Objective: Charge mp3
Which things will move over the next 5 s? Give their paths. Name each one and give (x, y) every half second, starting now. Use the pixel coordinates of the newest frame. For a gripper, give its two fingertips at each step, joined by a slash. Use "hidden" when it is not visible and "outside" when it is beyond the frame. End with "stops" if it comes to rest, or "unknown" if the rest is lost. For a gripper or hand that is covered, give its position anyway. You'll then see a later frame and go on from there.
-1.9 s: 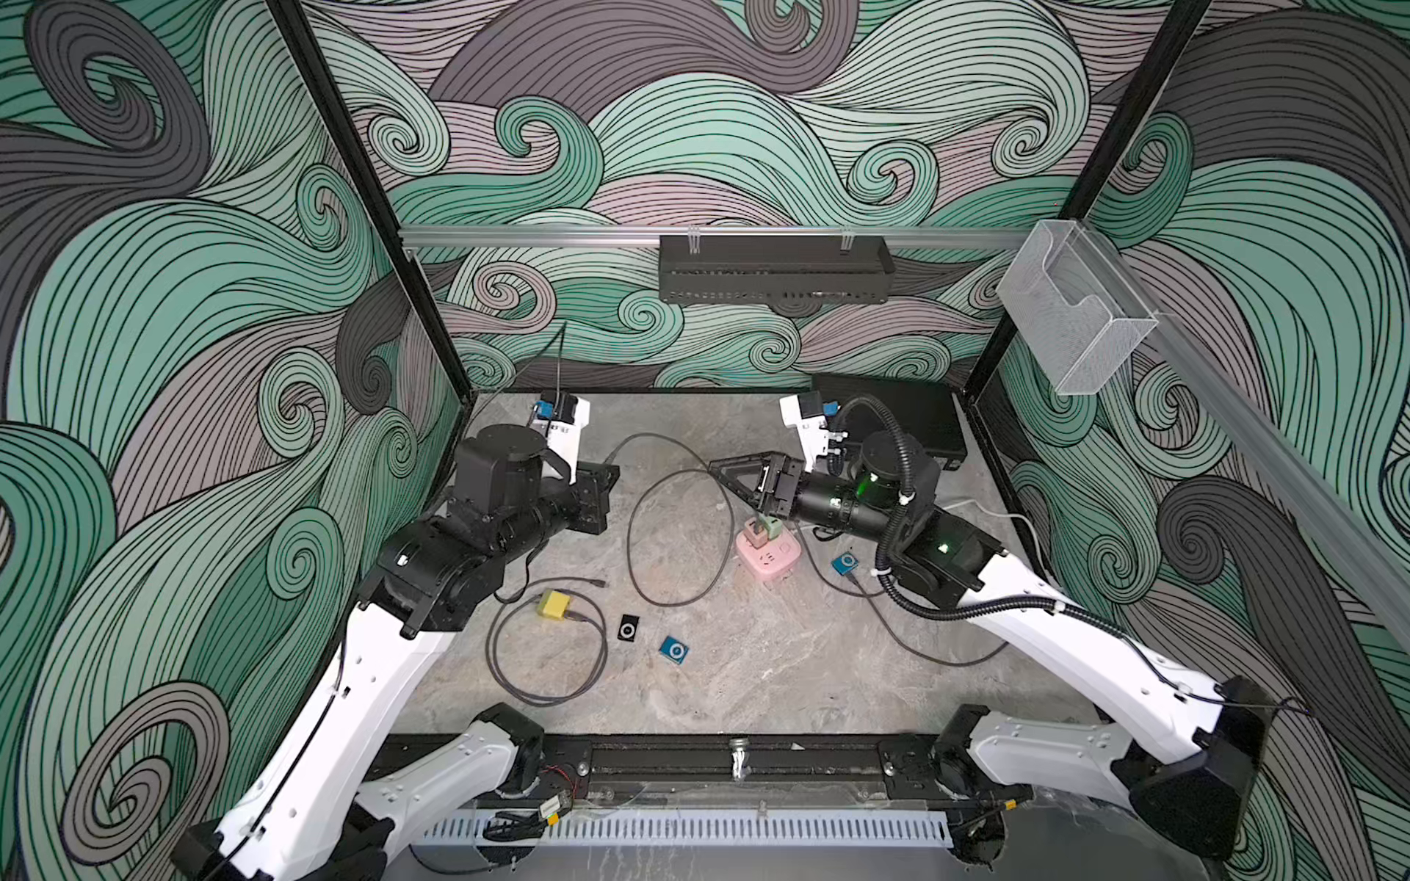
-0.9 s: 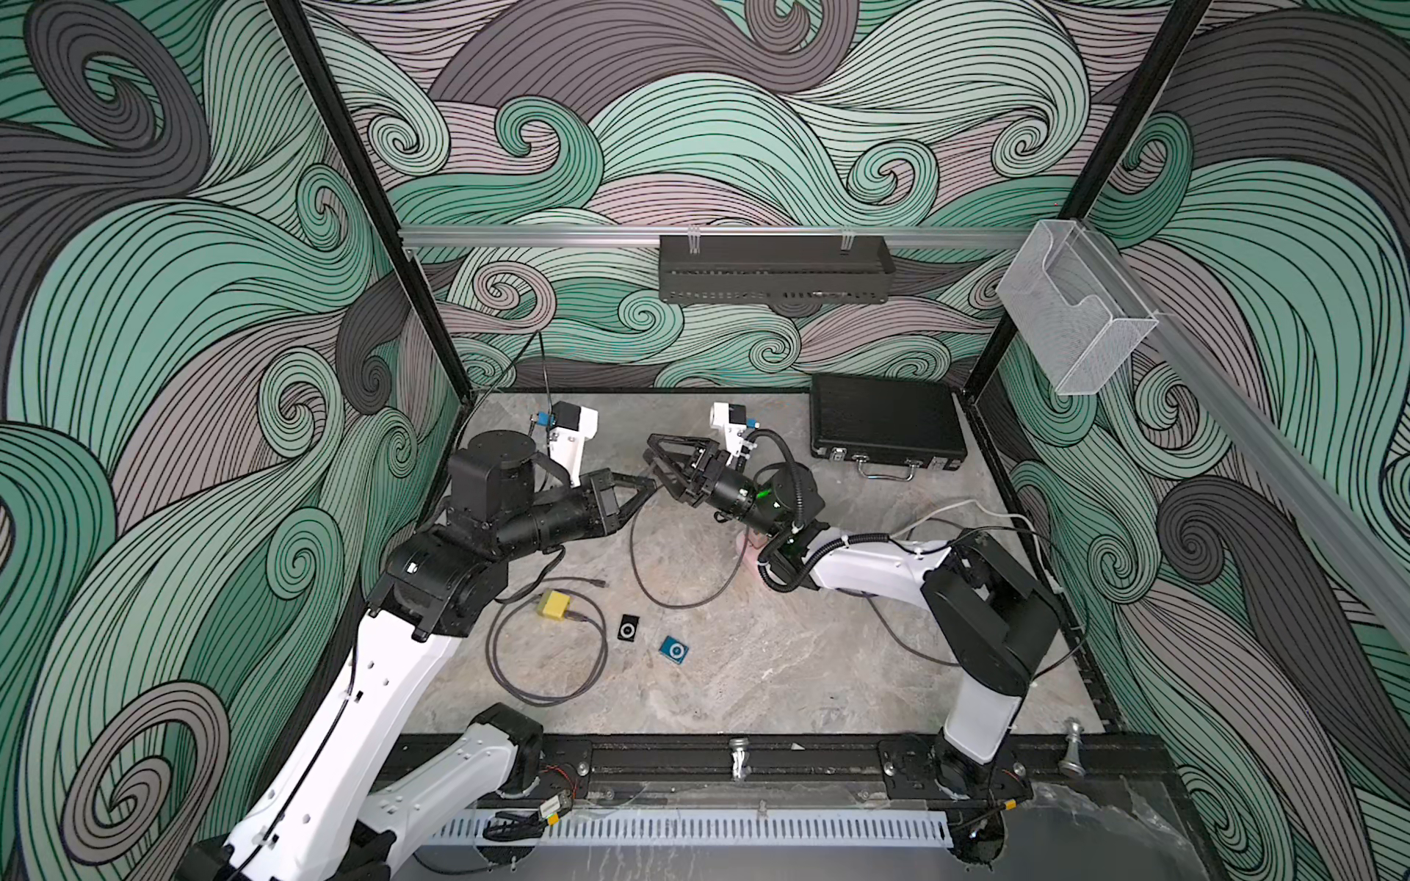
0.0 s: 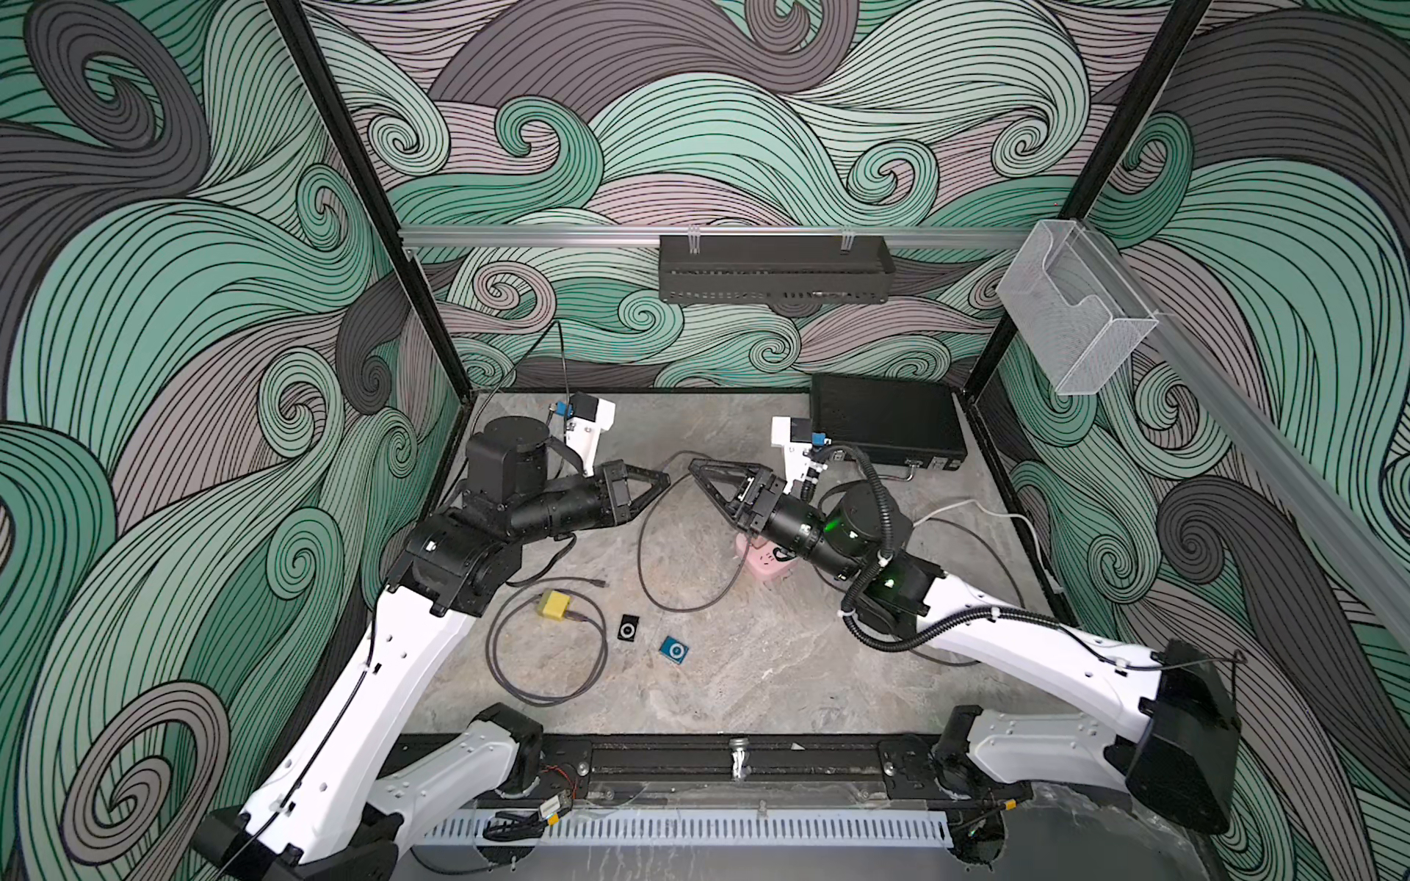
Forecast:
grey charging cable: (692, 531) (692, 532) (699, 520) (706, 510) stops
robot's left gripper: (665, 482)/(667, 481) (666, 494)/(667, 494) (669, 500)/(669, 500) (637, 496)/(652, 496) (650, 489)/(660, 489) (662, 481)/(669, 483) (669, 480)/(678, 482) (673, 483)/(683, 486) (679, 482)/(685, 484) (683, 482)/(683, 482) (681, 459)/(681, 459)
robot's right gripper: (692, 464)/(696, 476) (669, 447)/(668, 461) (667, 440)/(667, 440) (713, 426)/(713, 426) (704, 430)/(704, 431) (692, 430)/(692, 431) (690, 431)/(691, 432) (694, 432)/(694, 432) (695, 430)/(695, 431) (690, 432)/(691, 434) (681, 436)/(686, 442)

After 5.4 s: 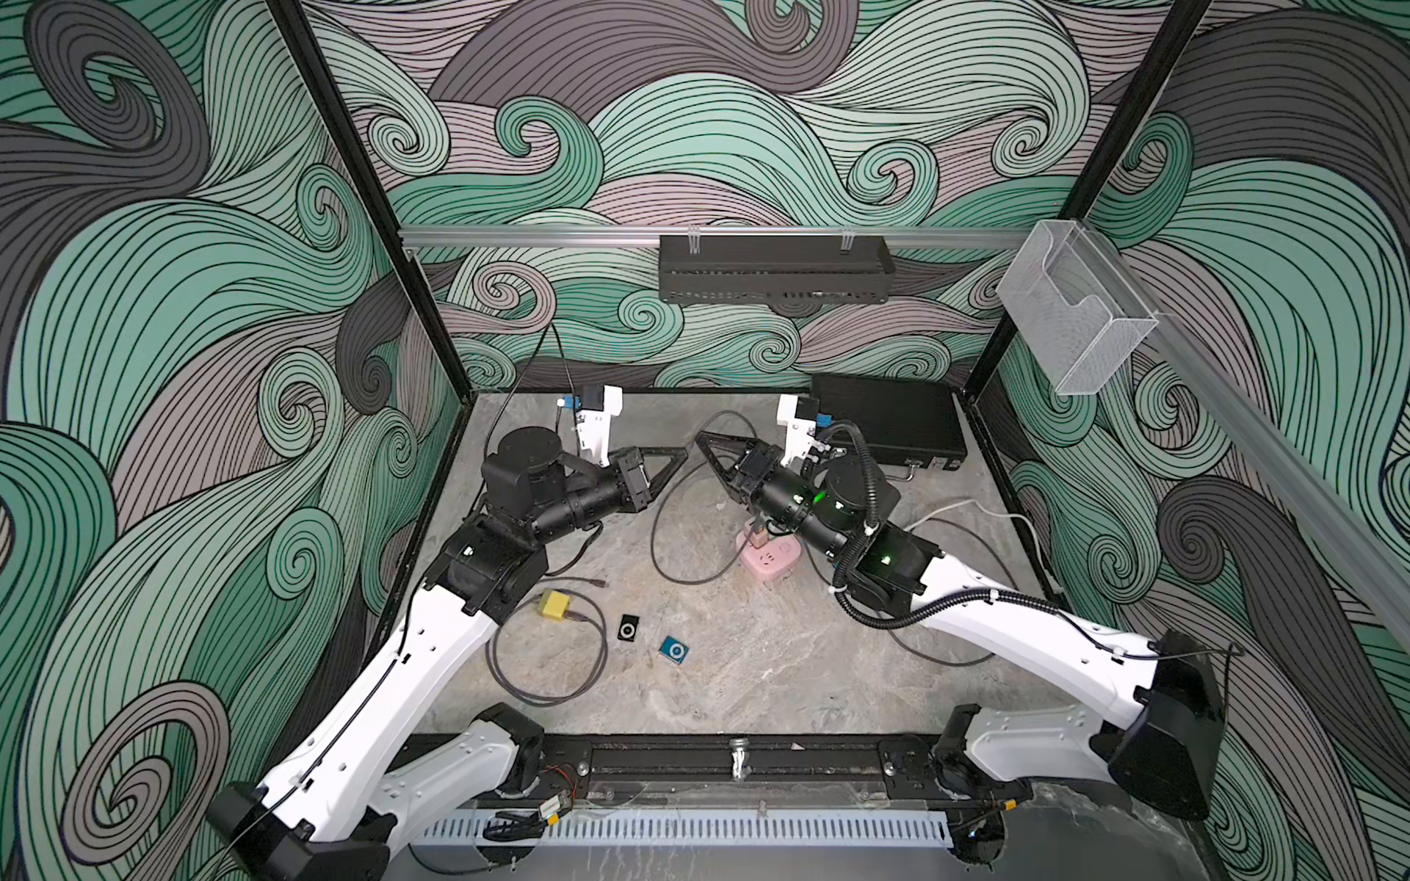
robot's left gripper: (684, 455)/(684, 455) (685, 452)/(685, 452) (680, 445)/(680, 445) (686, 448)/(686, 448) (690, 442)/(691, 441) (656, 454)/(669, 449) (648, 509)/(660, 506) (674, 511)/(690, 512) (685, 495)/(702, 497) (694, 487)/(706, 489) (696, 489)/(702, 491)
robot's right gripper: (698, 436)/(700, 441) (693, 430)/(694, 437) (691, 433)/(694, 444) (682, 428)/(682, 434) (686, 424)/(686, 425) (708, 444)/(709, 445) (720, 462)/(721, 463) (709, 454)/(710, 456) (702, 463)/(703, 465) stops

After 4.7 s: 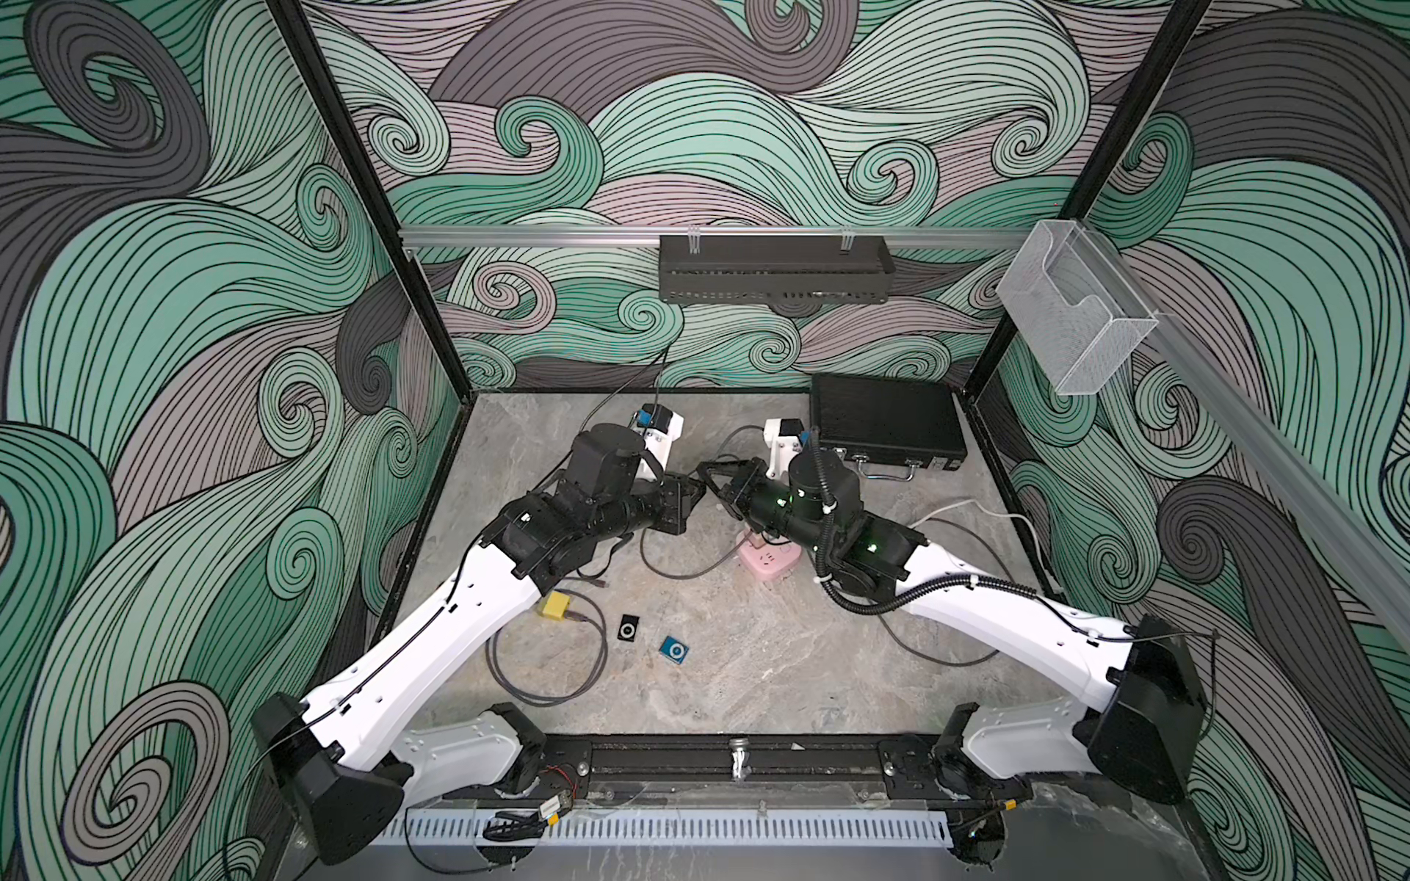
robot's left gripper: (696, 486)/(703, 488) (693, 489)/(699, 491) (686, 493)/(688, 494) (672, 489)/(687, 502) (622, 495)/(644, 507) (635, 564)/(656, 567) (634, 646)/(655, 635) (680, 648)/(687, 648) (656, 687)/(660, 687) (676, 680)/(678, 681) (682, 646)/(684, 646)
robot's right gripper: (699, 469)/(700, 470) (694, 473)/(695, 475) (685, 478)/(686, 480) (685, 484)/(685, 485) (743, 480)/(744, 481) (765, 506)/(767, 506) (769, 519)/(771, 519) (771, 522)/(773, 522) (779, 526)/(781, 526) (792, 524)/(794, 524) (809, 525)/(811, 525)

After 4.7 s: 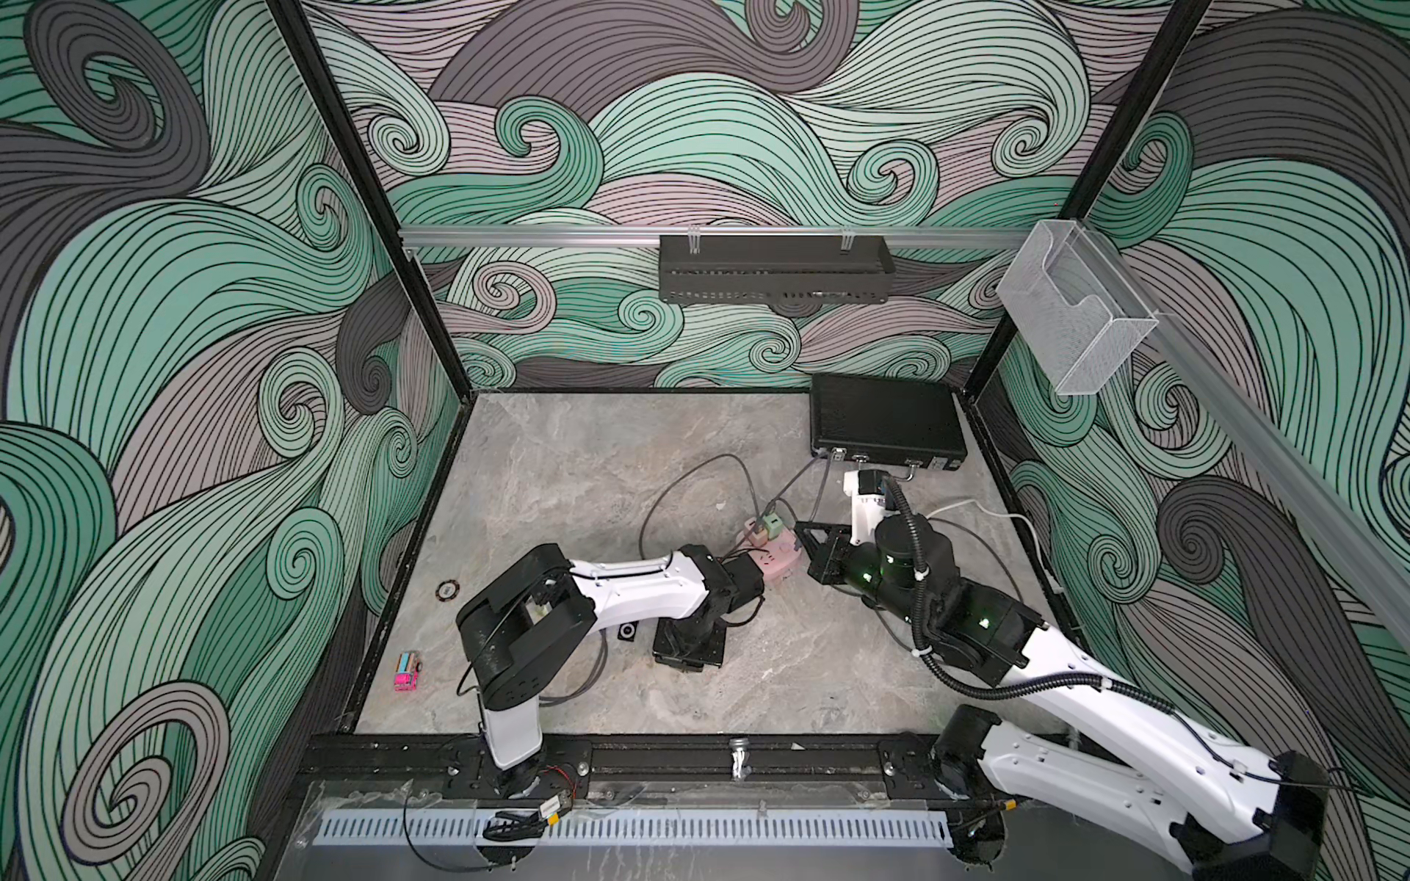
robot's left gripper: (683, 669)/(686, 670) (674, 625)/(679, 625) (661, 656)/(667, 658) (676, 658)/(681, 660) (655, 627)/(668, 629) (620, 646)/(640, 646) (621, 653)/(644, 652) (638, 632)/(661, 631) stops
robot's right gripper: (798, 526)/(800, 526) (817, 527)/(818, 527) (812, 531)/(814, 531) (814, 530)/(815, 530) (816, 529)/(818, 529) (813, 529)/(815, 530) (808, 530)/(810, 530) (819, 527)/(821, 527) stops

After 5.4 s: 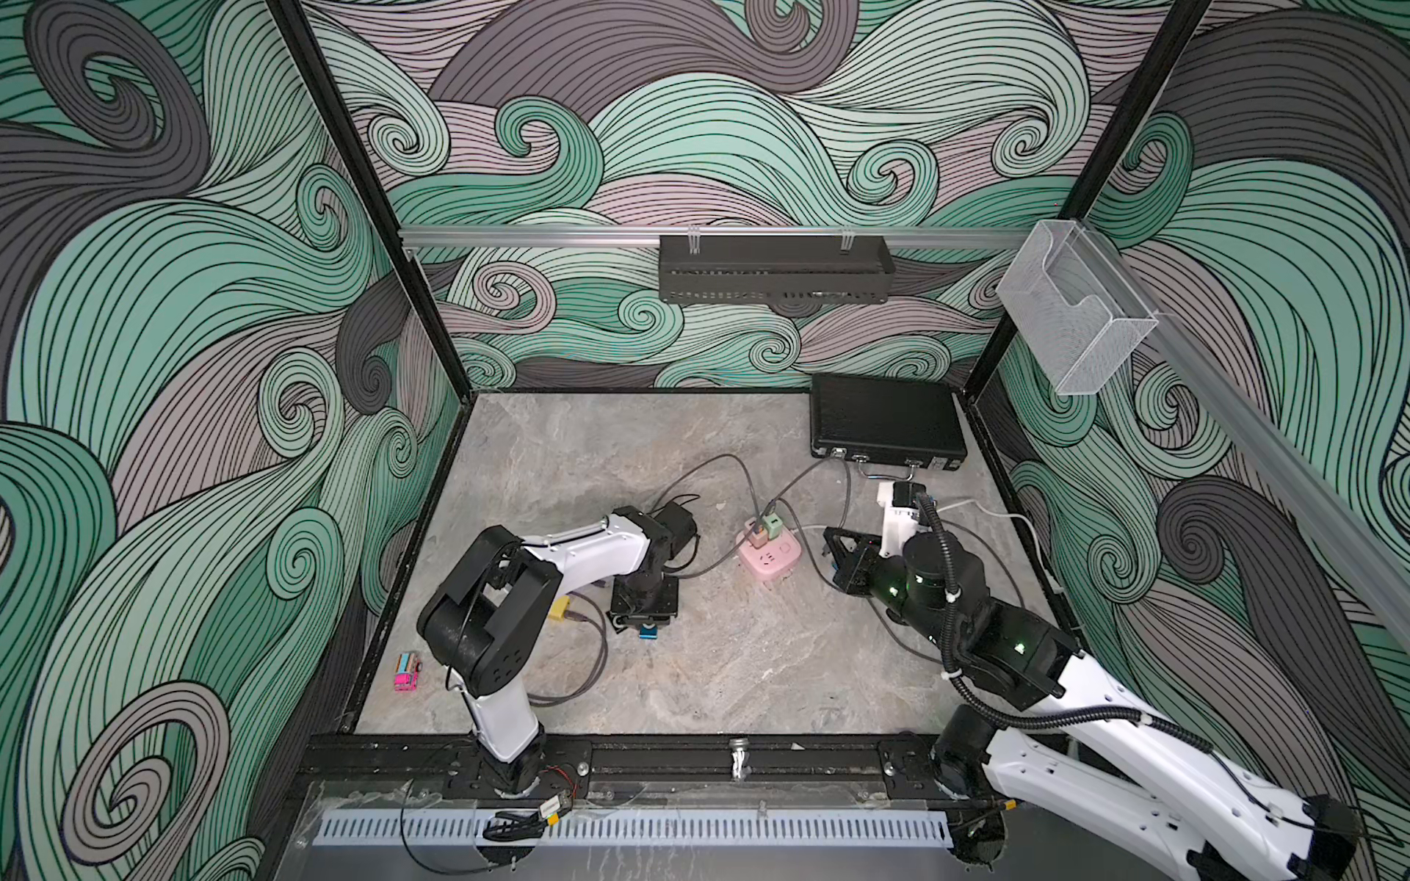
blue mp3 player: (648, 630) (652, 619) (672, 567) (683, 528) (685, 504) stops
robot's left gripper: (641, 628)/(659, 628) (643, 627)/(655, 627) (671, 559)/(682, 555) (679, 522)/(688, 516) (682, 499)/(690, 492) stops
robot's right gripper: (827, 532)/(829, 532) (821, 533)/(823, 534) (763, 516)/(764, 516) (718, 496)/(720, 495) (705, 478)/(707, 477) stops

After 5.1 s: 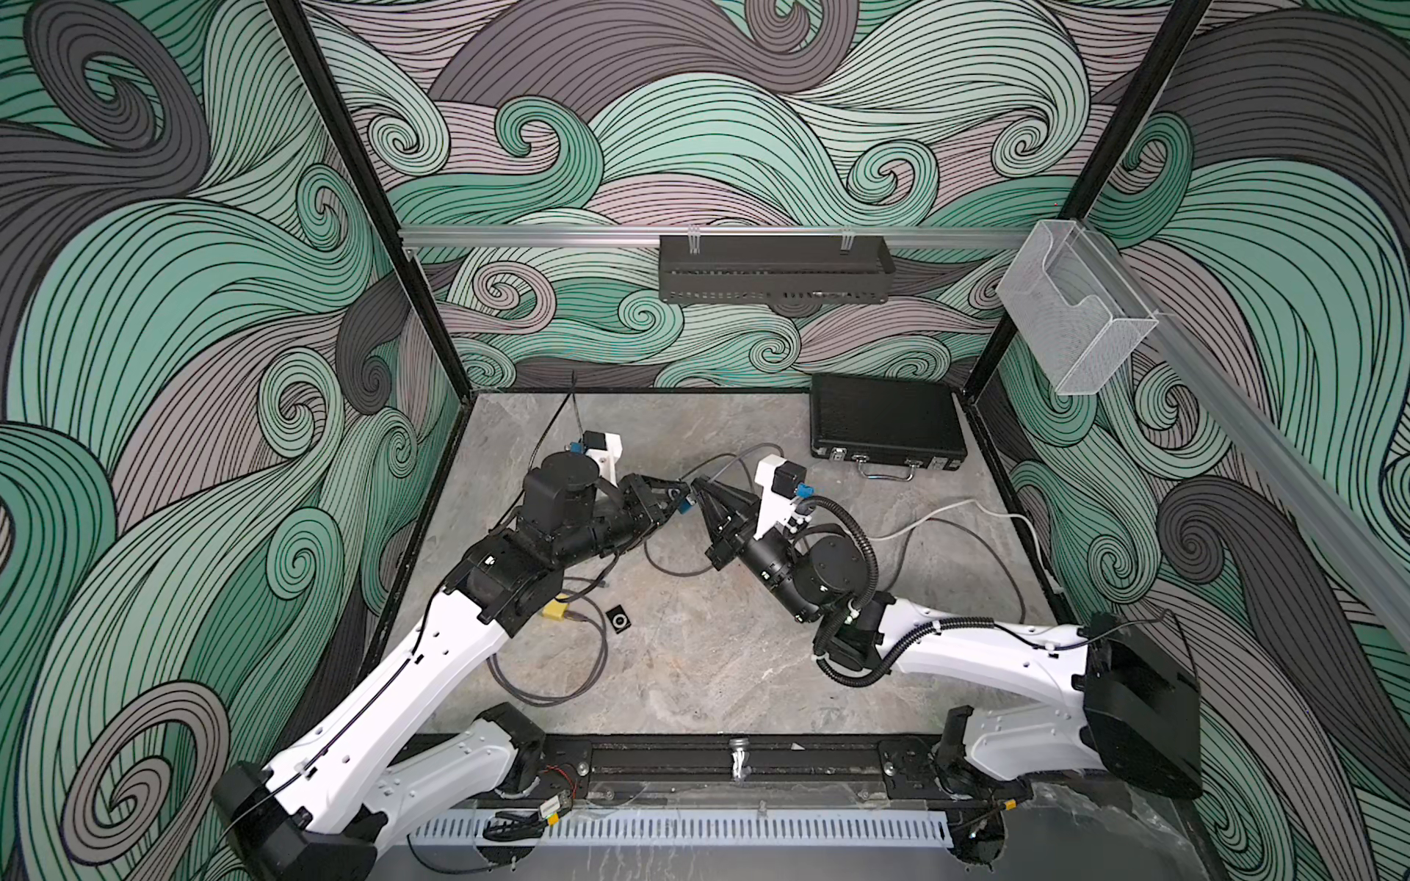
blue mp3 player: (681, 504) (679, 507) hidden hidden (584, 460) (586, 485) stops
robot's left gripper: (679, 497)/(686, 490) (676, 498)/(684, 491) (666, 496)/(676, 490) (592, 494)/(603, 487) (579, 457)/(587, 450) (581, 485)/(589, 478) (563, 511)/(583, 499) (529, 638)/(554, 619) (533, 619)/(555, 595) (545, 624)/(555, 610) (560, 575)/(570, 558)
robot's right gripper: (694, 483)/(695, 482) (690, 489)/(692, 487) (722, 509)/(748, 489) (784, 502)/(813, 498) (756, 475)/(782, 474) (751, 478)/(777, 477) (749, 492)/(774, 490) (703, 536)/(728, 527) (685, 547)/(710, 536) (683, 549)/(707, 537) (669, 557)/(692, 549)

